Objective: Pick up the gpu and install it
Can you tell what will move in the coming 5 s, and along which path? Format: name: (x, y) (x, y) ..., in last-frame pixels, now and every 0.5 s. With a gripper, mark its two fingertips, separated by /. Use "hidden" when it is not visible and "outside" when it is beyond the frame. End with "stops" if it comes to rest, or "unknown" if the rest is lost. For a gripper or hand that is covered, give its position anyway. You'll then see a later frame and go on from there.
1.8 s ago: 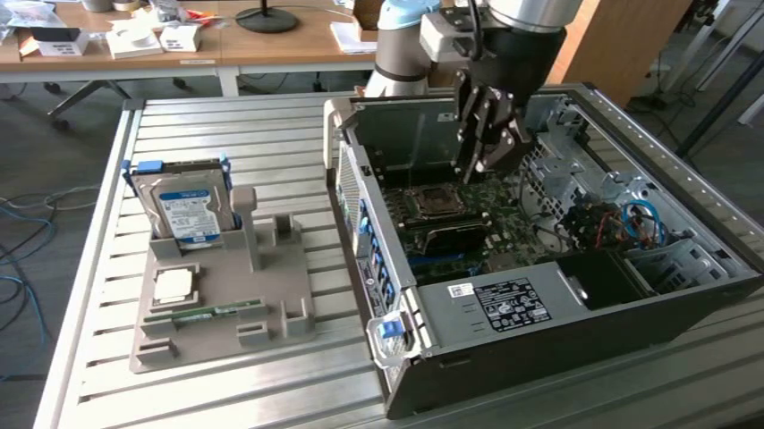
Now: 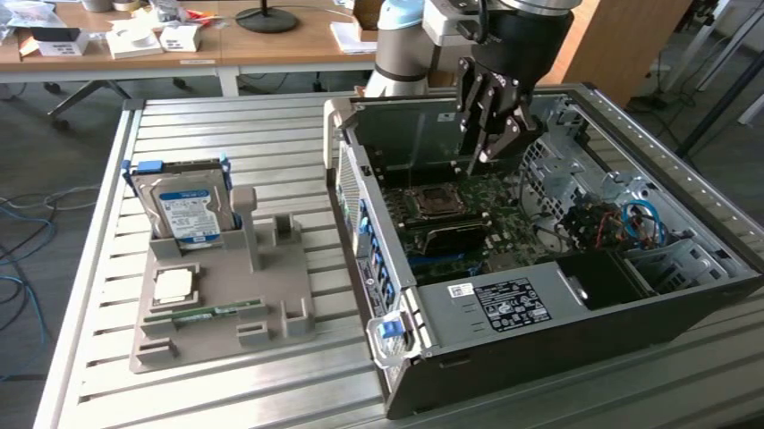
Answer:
gripper: (459, 174)/(468, 192) (460, 178)/(466, 189) (463, 183)/(463, 183) (463, 183)/(463, 183) (462, 187)/(462, 187) (460, 192)/(460, 192) (458, 198)/(459, 198) (457, 203)/(457, 203) (455, 208)/(455, 208) (454, 213)/(454, 213) (452, 218)/(452, 218)

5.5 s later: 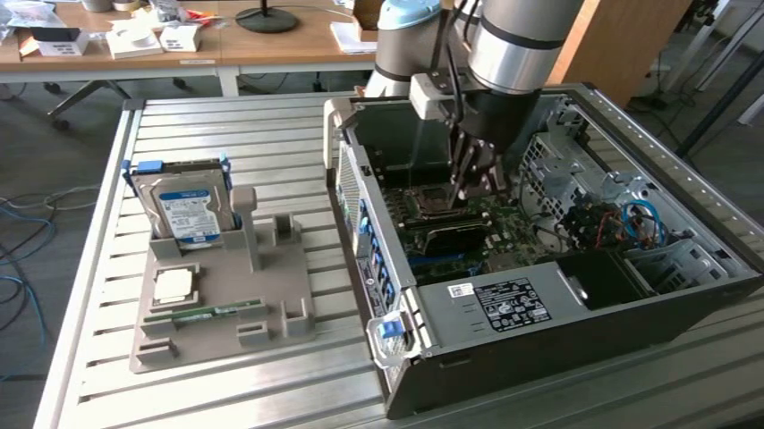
gripper: (451, 223)/(451, 223) (449, 227)/(449, 228) (449, 228)/(449, 229) (445, 228)/(445, 228) (441, 227)/(442, 228) (439, 232)/(439, 232) (438, 236)/(438, 236) stops

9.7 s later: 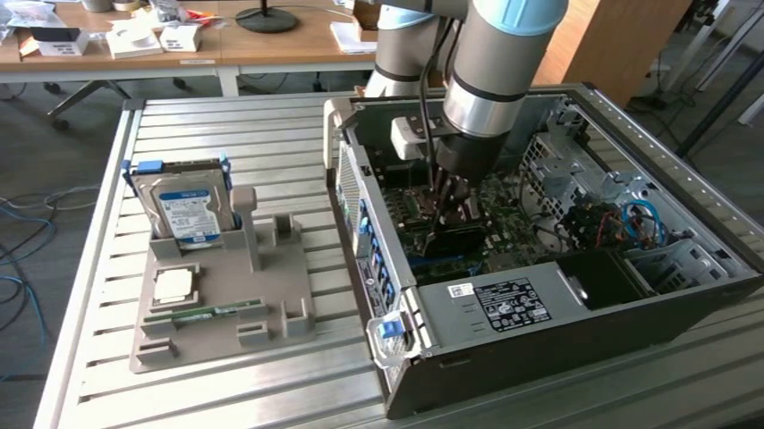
gripper: (434, 245)/(434, 245) (434, 245)/(434, 246) (433, 246)/(433, 246) (432, 246)/(432, 246) (432, 246)/(432, 246) (432, 246)/(432, 247) (432, 244)/(433, 244) (434, 238)/(435, 238) (437, 230)/(437, 230) (440, 220)/(440, 221) (443, 210)/(443, 211)

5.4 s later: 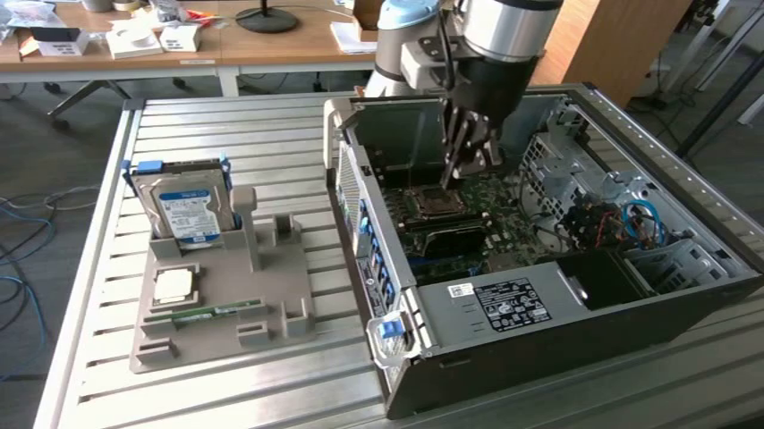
gripper: (445, 202)/(445, 202) (448, 193)/(448, 193) (450, 186)/(450, 186) (450, 185)/(451, 185) (459, 184)/(459, 184) (472, 182)/(473, 183) (487, 180)/(487, 181) (501, 179)/(501, 179) (510, 178)/(511, 178) stops

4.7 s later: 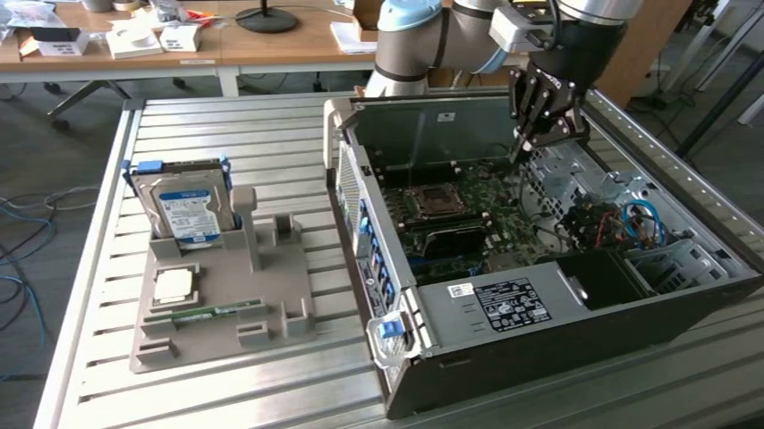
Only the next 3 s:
gripper: (511, 177)/(511, 178) (511, 177)/(511, 178) (510, 178)/(510, 178) (499, 179)/(499, 179) (484, 179)/(484, 180) (472, 182)/(472, 183) (470, 187)/(470, 188)

